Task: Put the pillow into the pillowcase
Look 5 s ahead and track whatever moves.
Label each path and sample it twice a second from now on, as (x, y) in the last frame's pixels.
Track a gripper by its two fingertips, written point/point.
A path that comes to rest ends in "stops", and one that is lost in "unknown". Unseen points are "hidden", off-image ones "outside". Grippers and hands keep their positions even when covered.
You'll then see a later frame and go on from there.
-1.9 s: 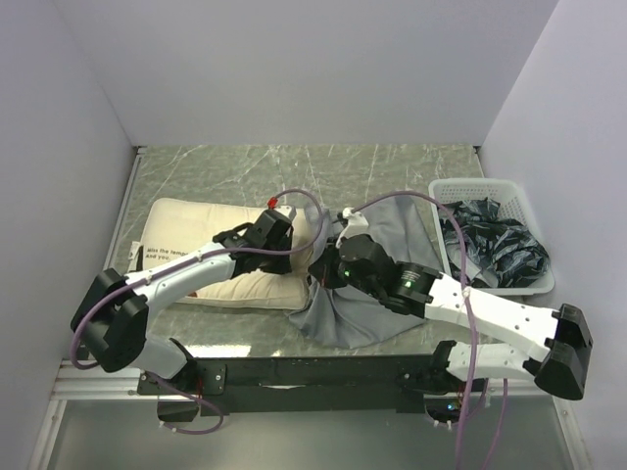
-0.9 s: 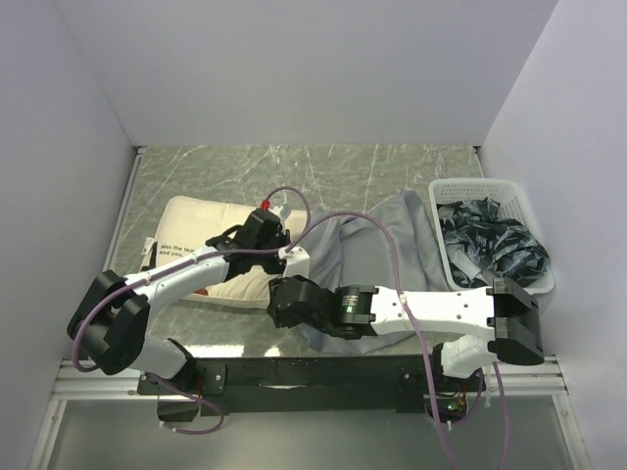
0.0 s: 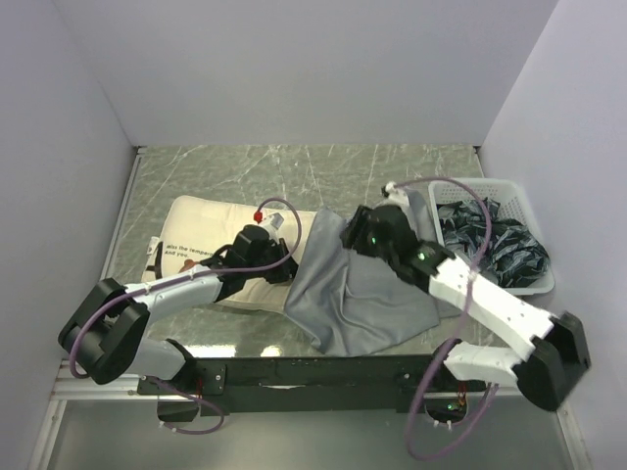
cream pillow with bear print: (240, 258) (242, 260) (245, 263) (249, 267) (250, 257) (260, 245) (263, 242) (263, 240) (264, 228) (264, 213) (271, 219)
grey pillowcase: (368, 278) (370, 278) (371, 279) (373, 278) (373, 265) (383, 254) (383, 248) stops
robot's left gripper: (304, 274)/(304, 274) (304, 276)/(304, 276) (307, 279)/(307, 279) (319, 292)/(319, 292) (311, 260)/(311, 260) (313, 237)/(330, 234) (265, 257)/(295, 250) (263, 272)/(296, 274) (287, 253)/(287, 253) (281, 231)/(281, 231) (289, 250)/(289, 250)
robot's right gripper: (340, 235)/(357, 239) (315, 214)/(331, 216) (325, 219)/(325, 219) (317, 202)/(317, 202) (290, 196)/(300, 197) (324, 191)/(347, 196) (334, 251)/(356, 251) (347, 265)/(359, 265) (346, 263)/(346, 263) (309, 254)/(309, 254) (312, 247)/(312, 247)

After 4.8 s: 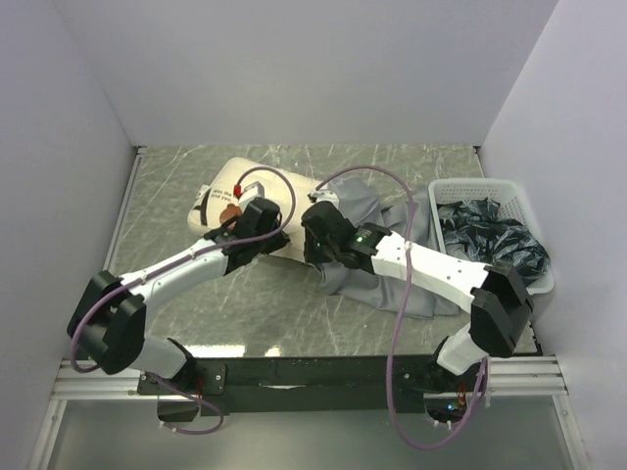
cream pillow with bear print: (270, 213) (271, 231) (271, 230) (270, 229) (252, 239) (245, 240) (246, 243) (254, 247) (260, 248) (267, 249) (274, 256)
grey pillowcase: (385, 247) (384, 252) (381, 249) (378, 247) (373, 250) (371, 256) (371, 255) (372, 249) (375, 246) (379, 259) (371, 274)
robot's left gripper: (287, 237)/(287, 237) (258, 261)/(284, 246) (244, 285)/(269, 269) (260, 257)/(263, 255) (249, 244)/(249, 244) (250, 222)/(250, 222) (252, 261)/(252, 261) (261, 257)/(261, 257) (264, 255)/(264, 255) (272, 251)/(272, 251) (271, 230)/(273, 229)
robot's right gripper: (306, 253)/(306, 253) (315, 260)/(324, 260) (324, 275)/(355, 272) (329, 282)/(346, 280) (332, 251)/(332, 250) (312, 255)/(312, 255) (303, 240)/(332, 230) (337, 244)/(372, 240) (332, 282)/(363, 279) (328, 231)/(328, 231) (316, 193)/(316, 193)

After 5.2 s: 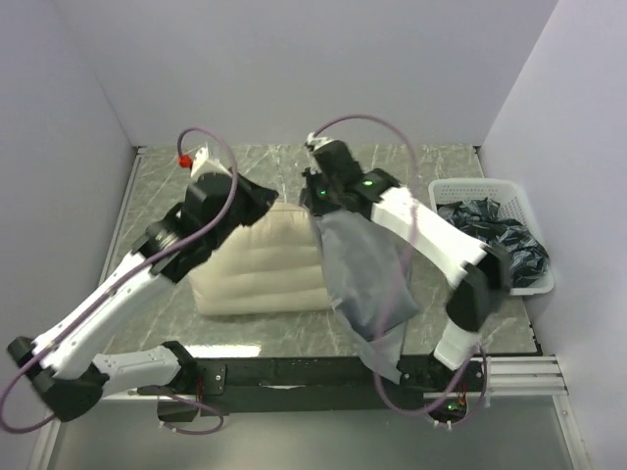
cream pillow with bear print: (277, 259) (271, 287) (268, 299) (268, 299) (268, 299) (268, 299) (262, 295) (259, 293) stops
grey pillowcase: (362, 279) (356, 297) (355, 305) (354, 304) (353, 303) (355, 291) (347, 256) (342, 252) (344, 252) (345, 251) (349, 253)
robot's left gripper: (277, 193)/(277, 193) (259, 225)/(282, 209) (280, 270)/(303, 264) (303, 273)/(311, 271) (304, 269)/(309, 267) (306, 265)/(306, 265) (274, 252)/(274, 252) (261, 244)/(279, 235) (233, 260)/(256, 245) (235, 275)/(245, 268) (233, 282)/(256, 270)
robot's right gripper: (306, 207)/(306, 207) (289, 226)/(311, 222) (331, 250)/(359, 245) (326, 337)/(350, 325) (335, 350)/(340, 347) (364, 306)/(364, 306) (413, 168)/(413, 168) (381, 185)/(412, 193) (315, 273)/(344, 261) (358, 240)/(358, 240) (385, 251)/(393, 251)

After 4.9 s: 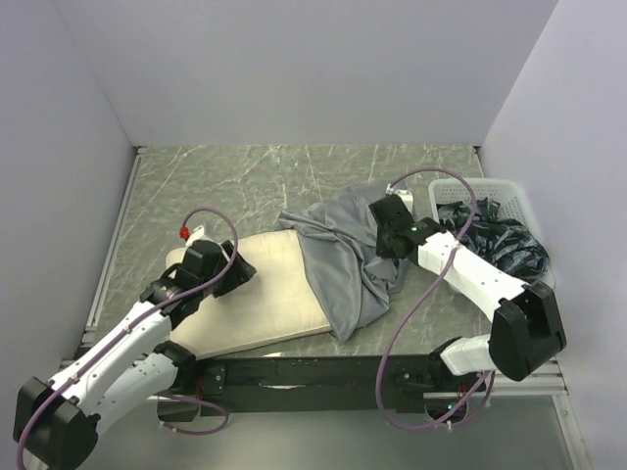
cream pillow with bear print: (258, 291) (258, 291) (261, 288) (268, 273) (263, 257) (263, 257) (263, 257) (261, 246) (261, 243) (262, 241) (283, 279)
grey pillowcase: (348, 254) (353, 253) (354, 250) (352, 239) (347, 242) (344, 241) (343, 239) (347, 227) (347, 222) (357, 212) (366, 234)
robot's left gripper: (235, 280)/(254, 270) (242, 293)/(272, 282) (265, 286)/(265, 286) (263, 254)/(263, 254) (253, 246)/(253, 246) (255, 248)/(255, 248) (251, 254)/(258, 249) (249, 280)/(277, 274) (252, 282)/(280, 281) (278, 243)/(278, 243) (276, 213)/(276, 213)
robot's right gripper: (385, 250)/(389, 250) (324, 250)/(345, 245) (298, 250)/(310, 246) (265, 248)/(265, 248) (303, 258)/(325, 252) (331, 329)/(356, 322) (323, 319)/(325, 318) (329, 279)/(329, 279) (328, 273)/(328, 273) (314, 236)/(314, 236) (291, 221)/(291, 221)

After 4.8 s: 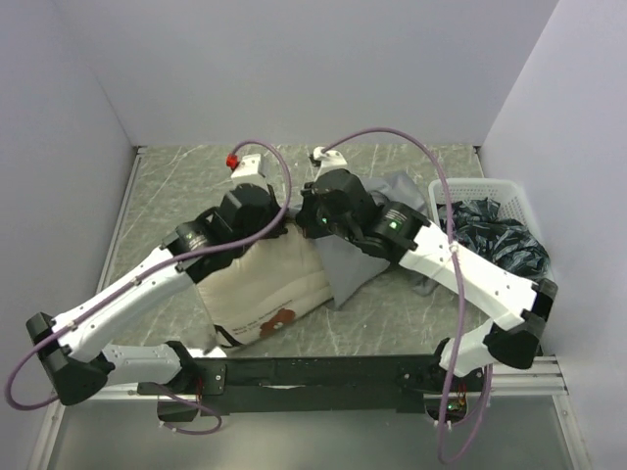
cream pillow with bear print: (282, 277) (284, 281) (285, 282) (285, 282) (287, 277) (288, 268) (289, 261) (289, 262) (284, 263) (282, 267) (284, 270)
grey pillowcase: (367, 235) (363, 232) (360, 231) (358, 231) (358, 230) (350, 232) (345, 234) (345, 233) (342, 232) (341, 239) (341, 250)
robot's left gripper: (286, 214)/(286, 214) (263, 221)/(266, 220) (210, 237)/(231, 212) (207, 306)/(224, 277) (229, 281)/(229, 281) (229, 258)/(229, 257) (222, 257)/(222, 257) (220, 260)/(221, 257) (218, 259)/(219, 256) (213, 255)/(214, 252) (199, 270)/(216, 242)
robot's right gripper: (297, 220)/(297, 220) (274, 226)/(300, 220) (284, 224)/(313, 212) (275, 236)/(300, 223) (286, 225)/(286, 225) (244, 233)/(244, 233) (295, 249)/(325, 238) (317, 298)/(345, 287) (317, 278)/(317, 278) (273, 277)/(273, 277) (285, 268)/(304, 260)

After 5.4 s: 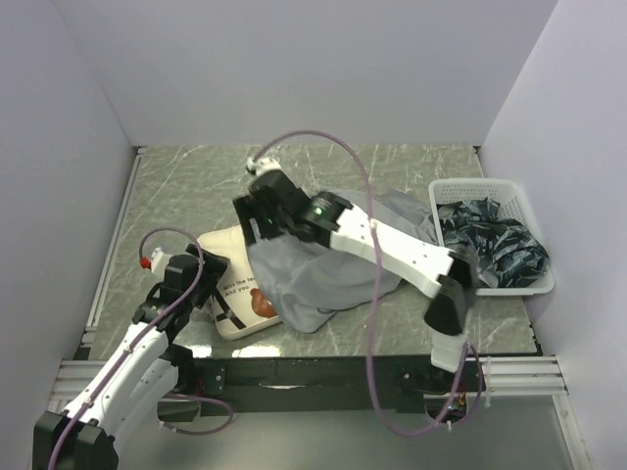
cream pillow with bear print: (286, 270) (288, 269) (290, 259) (286, 237) (284, 241) (289, 233) (291, 233) (280, 207) (272, 207) (282, 229) (286, 247)
grey pillowcase: (337, 258) (340, 257) (339, 252) (333, 234) (340, 243) (343, 237) (344, 236) (336, 224) (325, 218) (328, 232) (332, 219)
robot's left gripper: (209, 285)/(226, 260) (216, 278)/(227, 261) (227, 261)/(228, 260) (228, 232)/(229, 232) (221, 231)/(221, 230) (228, 219)/(228, 219) (229, 219)/(229, 219) (224, 179)/(224, 179) (220, 182)/(223, 179) (202, 217)/(222, 191) (193, 268)/(207, 241)
robot's right gripper: (246, 232)/(275, 221) (252, 225)/(277, 218) (243, 209)/(243, 209) (218, 196)/(227, 193) (282, 242)/(315, 232) (283, 307)/(313, 298) (282, 301)/(306, 299) (254, 249)/(254, 249) (279, 162)/(279, 162) (266, 196)/(266, 196) (327, 277)/(327, 277)

